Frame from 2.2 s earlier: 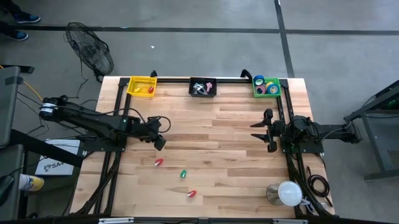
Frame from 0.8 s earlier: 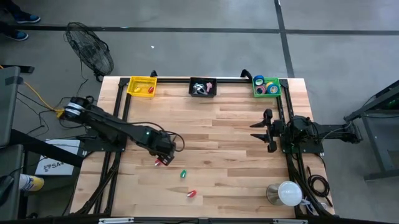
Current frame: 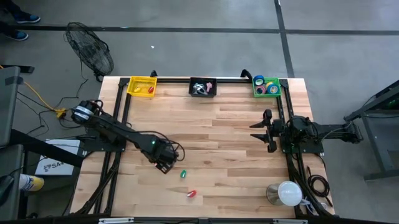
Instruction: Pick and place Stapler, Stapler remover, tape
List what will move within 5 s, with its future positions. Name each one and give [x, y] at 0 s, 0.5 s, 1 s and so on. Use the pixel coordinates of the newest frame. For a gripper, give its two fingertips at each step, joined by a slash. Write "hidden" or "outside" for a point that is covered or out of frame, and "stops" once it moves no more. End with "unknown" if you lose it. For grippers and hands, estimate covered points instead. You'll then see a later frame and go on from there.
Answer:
robot's left gripper: [156, 159]/[161, 164] [157, 158]/[162, 164] [155, 160]/[160, 166] [156, 160]/[161, 166] [157, 159]/[162, 165] [157, 159]/[162, 165] [159, 161]/[162, 164] [160, 160]/[162, 163] [163, 147]/[166, 149] [161, 115]/[164, 117] [149, 92]/[152, 92]

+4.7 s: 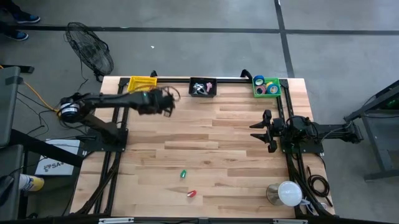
robot's left gripper: [155, 104]/[158, 105] [147, 87]/[150, 87] [146, 84]/[149, 84] [145, 86]/[150, 86] [146, 85]/[152, 85] [155, 90]/[162, 91] [162, 123]/[169, 124] [176, 149]/[183, 151] [185, 163]/[191, 165] [183, 169]/[190, 171] [181, 170]/[188, 172]

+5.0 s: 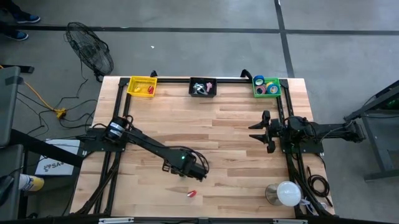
robot's left gripper: [181, 170]/[188, 172] [182, 173]/[189, 175] [181, 175]/[188, 176] [181, 175]/[188, 176] [182, 175]/[187, 176] [184, 173]/[186, 174] [173, 154]/[175, 154] [164, 117]/[166, 118] [148, 90]/[150, 91] [145, 83]/[147, 84] [144, 88]/[146, 88]

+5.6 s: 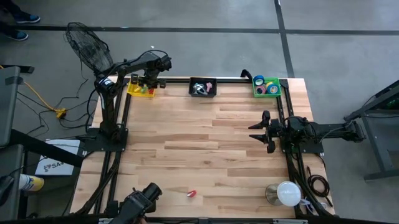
robot's left gripper: [142, 87]/[147, 88] [143, 84]/[149, 86] [151, 90]/[157, 92] [165, 111]/[171, 115] [176, 139]/[182, 142] [183, 155]/[188, 160] [186, 167]/[191, 172] [193, 176]/[197, 182] [192, 182]/[198, 192] [193, 185]/[198, 195] [192, 188]/[197, 198]

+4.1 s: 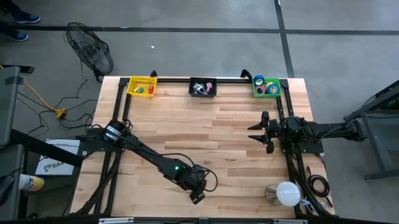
robot's left gripper: [193, 184]/[199, 194] [193, 185]/[198, 195] [192, 188]/[197, 198] [189, 190]/[192, 197] [187, 193]/[190, 199] [186, 190]/[189, 197] [188, 189]/[189, 193] [193, 181]/[195, 184] [185, 145]/[188, 148] [172, 115]/[175, 117] [160, 91]/[163, 93]

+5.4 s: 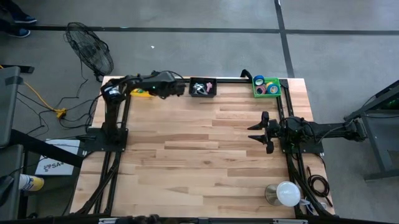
robot's left gripper: [144, 85]/[147, 86] [146, 84]/[149, 86] [148, 81]/[152, 82] [143, 77]/[152, 82] [155, 98]/[160, 105] [153, 114]/[150, 125] [151, 122]/[147, 133] [152, 126]/[147, 138] [153, 136]/[148, 149] [155, 138]/[149, 150] [157, 133]/[154, 145]

